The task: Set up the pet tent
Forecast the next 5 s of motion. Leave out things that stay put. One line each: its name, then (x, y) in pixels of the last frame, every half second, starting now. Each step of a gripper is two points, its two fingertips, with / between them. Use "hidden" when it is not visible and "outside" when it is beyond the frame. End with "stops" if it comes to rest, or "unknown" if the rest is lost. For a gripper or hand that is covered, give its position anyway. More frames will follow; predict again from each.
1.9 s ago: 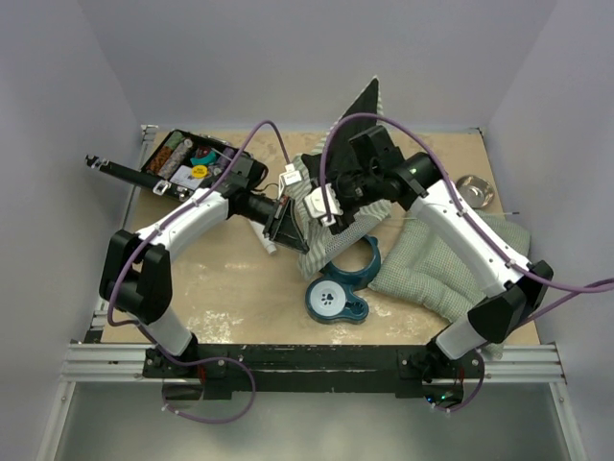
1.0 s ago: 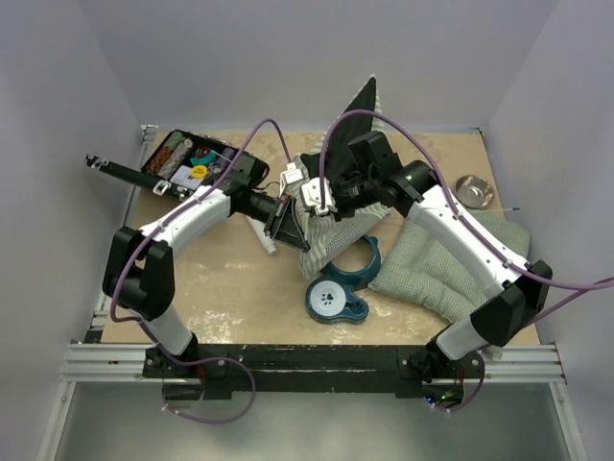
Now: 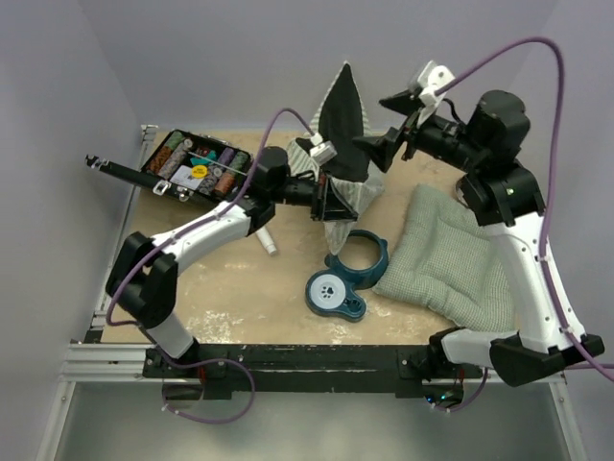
green striped pet tent: (341, 161) (338, 147) (343, 144) (350, 136) (387, 167) (375, 179) (376, 180) (376, 180) (377, 178) (358, 170) (347, 169)
teal pet bowl holder with paw print: (346, 276) (345, 275) (345, 275) (345, 275) (345, 275) (345, 276) (345, 276) (345, 276) (345, 276) (328, 289) (322, 295)
thin white tent pole with black tips: hidden hidden hidden (414, 157) (440, 182) (373, 205) (371, 206) (370, 206) (357, 214) (365, 241) (358, 246)
robot's left gripper: (356, 215)/(357, 216) (350, 164)/(357, 183) (278, 151)/(296, 169) (251, 131)/(272, 151) (251, 126)/(270, 150) (279, 184)/(292, 201) (311, 192)/(319, 201) (319, 186)/(324, 193) (319, 198)/(321, 199) (312, 179)/(312, 179) (306, 186)/(306, 187)
robot's right gripper: (355, 137)/(381, 101) (366, 130)/(400, 103) (346, 164)/(372, 152) (372, 100)/(372, 100) (410, 141)/(410, 141) (403, 169)/(403, 169) (402, 169)/(402, 169) (402, 170)/(402, 170) (401, 172)/(401, 172) (384, 159)/(400, 124) (321, 191)/(320, 146)

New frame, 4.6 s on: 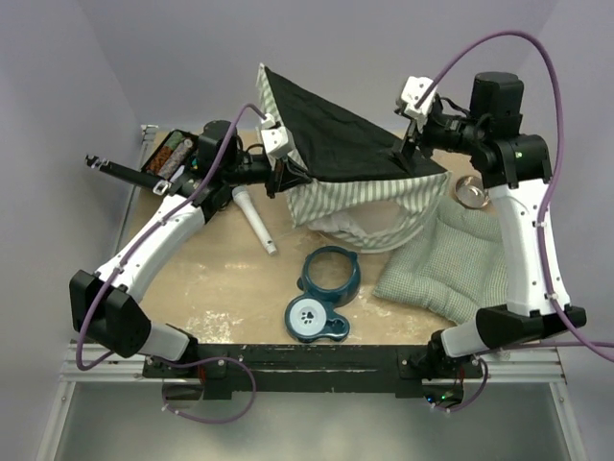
green striped pet tent: (351, 167) (346, 170) (345, 174) (352, 182) (357, 176) (357, 172) (357, 170) (355, 170) (349, 179) (342, 193) (345, 196)
thin white tent pole with black tips: (369, 248) (356, 246) (352, 251) (358, 266) (361, 266) (357, 264) (356, 264) (351, 267) (350, 268) (348, 272) (350, 276)
robot's left gripper: (311, 177)/(311, 177) (306, 188)/(306, 188) (303, 192)/(303, 192) (300, 190)/(301, 192) (220, 82)/(245, 101) (239, 169)/(251, 193) (246, 189)/(250, 214) (262, 184)/(264, 200) (273, 186)/(273, 186) (287, 203)/(287, 203) (287, 206)/(287, 206)
robot's right gripper: (377, 153)/(393, 113) (315, 196)/(311, 153) (300, 205)/(292, 177) (298, 190)/(298, 190) (313, 177)/(313, 177) (309, 171)/(309, 171) (309, 167)/(309, 167) (304, 167)/(304, 166) (298, 168)/(298, 167) (295, 158)/(295, 158) (298, 168)/(298, 168)

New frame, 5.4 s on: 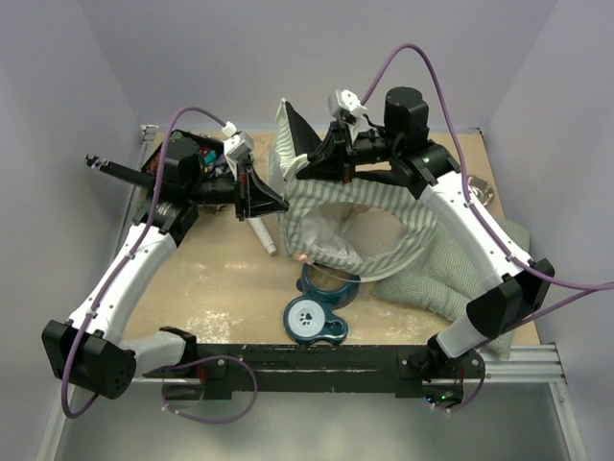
robot's left gripper: (288, 205)/(288, 205) (288, 204)/(288, 204) (285, 216)/(285, 216) (286, 215)/(286, 215) (286, 214)/(286, 214) (286, 217)/(286, 217) (287, 215)/(287, 215) (288, 213)/(288, 213) (291, 210)/(291, 210) (287, 214)/(288, 217) (288, 217)/(288, 217)
robot's right gripper: (296, 175)/(296, 174) (294, 185)/(294, 185) (294, 178)/(294, 178) (295, 181)/(295, 181) (296, 184)/(296, 184) (295, 181)/(295, 181) (295, 181)/(295, 181) (294, 183)/(294, 183) (292, 194)/(292, 194) stops

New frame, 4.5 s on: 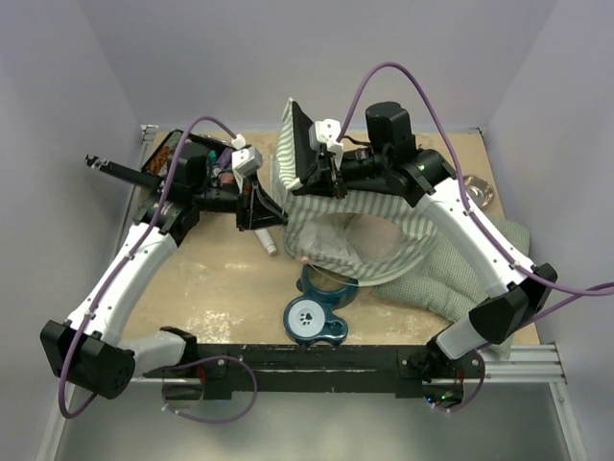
green striped pet tent: (351, 203) (352, 202) (352, 201) (351, 199) (355, 196) (350, 192) (350, 191) (354, 190) (350, 184) (344, 176) (334, 156)
thin white tent pole with black tips: (351, 284) (352, 284) (352, 283) (354, 280) (357, 277) (356, 271) (357, 271) (360, 269) (354, 263) (346, 255) (334, 226)
robot's left gripper: (287, 215)/(288, 220) (288, 217)/(288, 217) (290, 218)/(290, 218) (292, 221)/(292, 221) (293, 217)/(293, 217) (293, 218)/(293, 218) (294, 218)/(294, 218) (297, 215)/(297, 215) (301, 204)/(301, 204) (274, 180)/(274, 180) (241, 134)/(258, 145)
robot's right gripper: (293, 190)/(293, 190) (294, 189)/(294, 189) (294, 188)/(294, 184) (287, 198)/(286, 185) (305, 193)/(309, 164) (301, 186)/(307, 163) (301, 181)/(308, 157) (305, 174)/(305, 174) (299, 186)/(301, 174) (339, 142)/(367, 100) (393, 123)/(437, 100)

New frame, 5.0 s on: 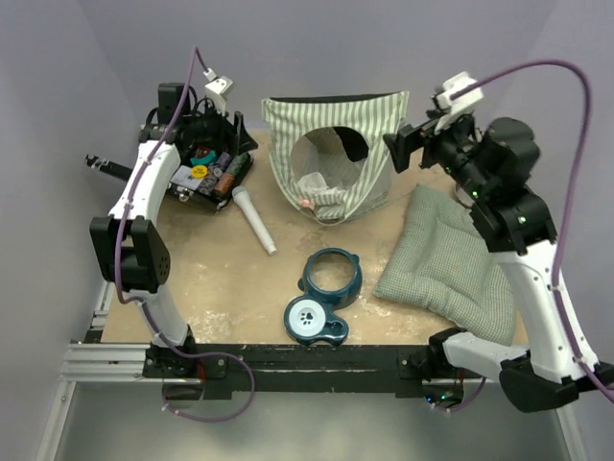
green striped pet tent: (333, 154) (324, 165) (329, 155) (324, 168) (327, 163) (316, 194) (311, 203) (315, 206) (318, 209) (321, 212) (324, 214)
thin white tent pole with black tips: (333, 223) (329, 231) (332, 224) (330, 234) (341, 213) (381, 139) (383, 140) (390, 142) (397, 144) (400, 146) (403, 149)
robot's left gripper: (239, 132)/(257, 145) (233, 113)/(252, 137) (293, 127)/(305, 156) (318, 97)/(331, 125) (304, 85)/(321, 115) (312, 116)/(322, 139) (324, 219)/(323, 235) (320, 222)/(318, 239) (323, 234)/(319, 252) (319, 235)/(315, 253) (317, 235)/(315, 253)
robot's right gripper: (386, 134)/(426, 111) (378, 105)/(415, 86) (352, 162)/(360, 151) (369, 124)/(399, 98) (371, 136)/(376, 132) (367, 197)/(368, 197) (370, 233)/(376, 200) (375, 173)/(393, 128) (332, 162)/(345, 139) (342, 172)/(356, 149) (356, 181)/(371, 159)

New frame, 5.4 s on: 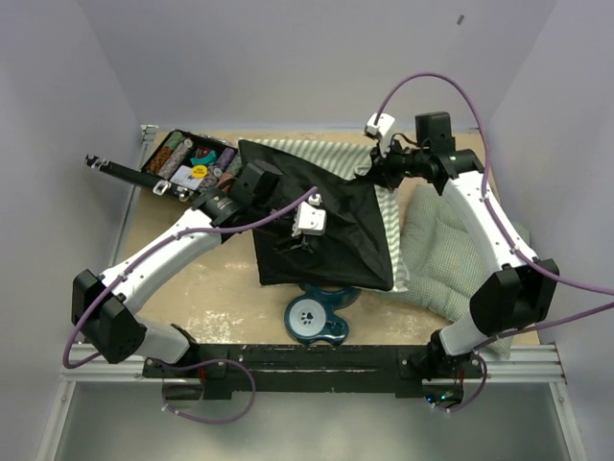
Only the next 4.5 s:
green striped pet tent: (324, 213) (340, 213) (341, 218) (313, 221) (302, 236) (311, 257) (310, 261) (316, 248) (321, 247) (322, 245)
thin white tent pole with black tips: (403, 154) (413, 150) (407, 145) (385, 147) (383, 162) (392, 182) (386, 186) (398, 203) (405, 211) (405, 209)
robot's left gripper: (314, 233)/(312, 251) (283, 161)/(289, 184) (341, 146)/(345, 175) (336, 163)/(336, 163) (320, 174)/(320, 174) (332, 199)/(332, 199) (338, 204)/(338, 204) (319, 151)/(321, 173) (353, 164)/(355, 191) (358, 182)/(359, 213)
robot's right gripper: (367, 177)/(367, 177) (385, 151)/(385, 151) (377, 156)/(377, 156) (377, 166)/(394, 139) (387, 190)/(408, 151) (372, 208)/(379, 171) (365, 198)/(365, 197) (369, 196)/(369, 196) (368, 193)/(368, 193) (367, 189)/(367, 189)

